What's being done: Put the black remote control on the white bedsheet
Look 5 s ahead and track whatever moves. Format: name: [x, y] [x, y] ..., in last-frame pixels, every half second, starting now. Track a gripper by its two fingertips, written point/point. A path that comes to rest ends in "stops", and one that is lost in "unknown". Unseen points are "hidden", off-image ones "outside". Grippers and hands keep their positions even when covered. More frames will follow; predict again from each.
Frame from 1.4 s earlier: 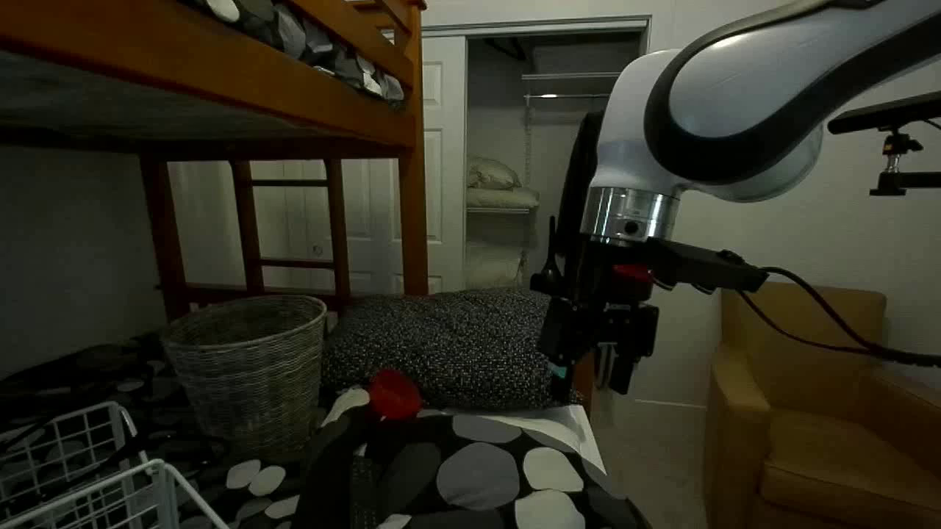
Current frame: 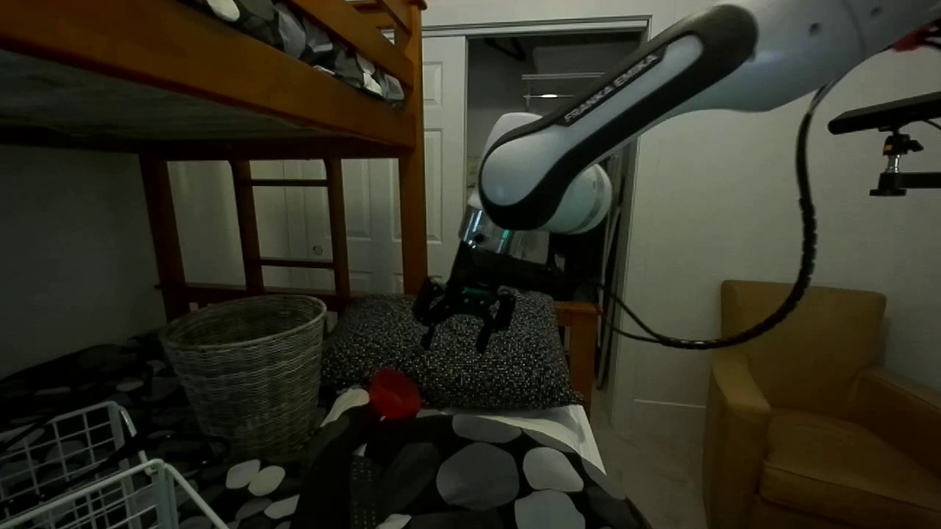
gripper: [479, 350]/[429, 348] [430, 371]/[380, 368] [400, 449]/[342, 445] [393, 488]/[335, 480] [410, 497]/[354, 494] [412, 517]/[357, 518] [381, 512]/[354, 514] [356, 470]/[354, 470] [370, 440]/[352, 439] [394, 480]/[344, 483] [406, 484]/[352, 487]

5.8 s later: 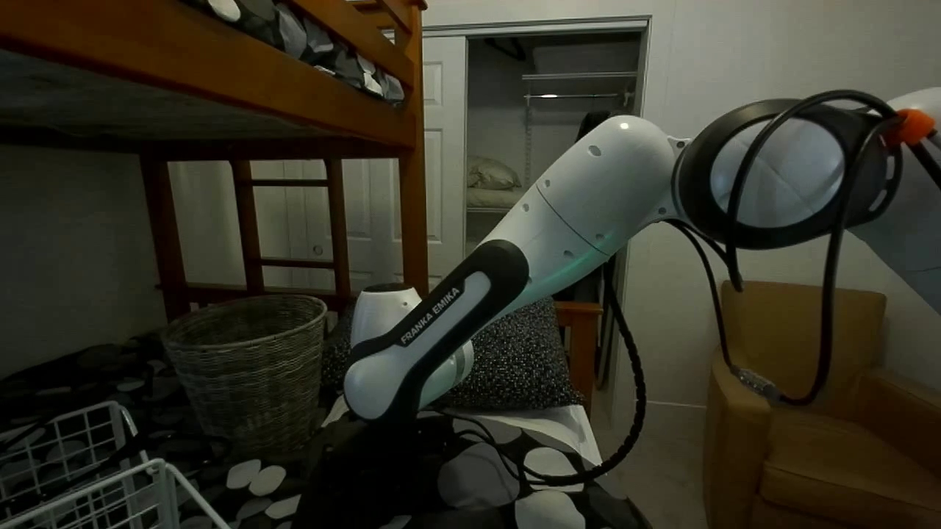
black remote control: [363, 500] [363, 504] [360, 504] [346, 474] [373, 401] [500, 375] [503, 375] [520, 350] [532, 349] [520, 363] [517, 371]
gripper: [389, 499]/[347, 505] [405, 516]/[368, 527] [397, 520]/outside [369, 469]/[339, 474] [390, 395]/[360, 399] [521, 377]/[497, 390] [519, 378]/[495, 391] [539, 349]/[520, 364] [551, 347]/[539, 363] [541, 362]/[533, 378] [537, 362]/[532, 378]

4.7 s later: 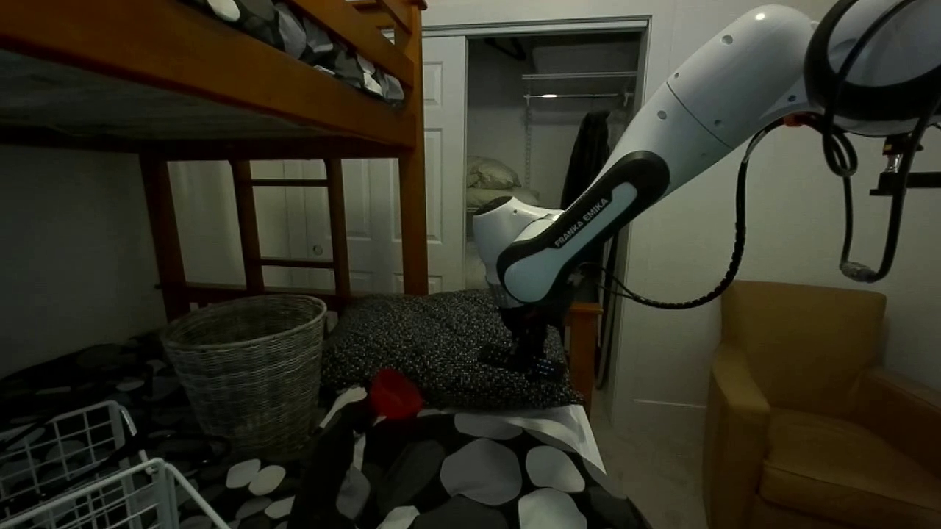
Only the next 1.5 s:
black remote control: [520, 363] [515, 375] [519, 403] [508, 419]
gripper: [541, 362]/[534, 378] [532, 363]/[528, 381] [542, 402]/[541, 421] [514, 410]/[510, 429]

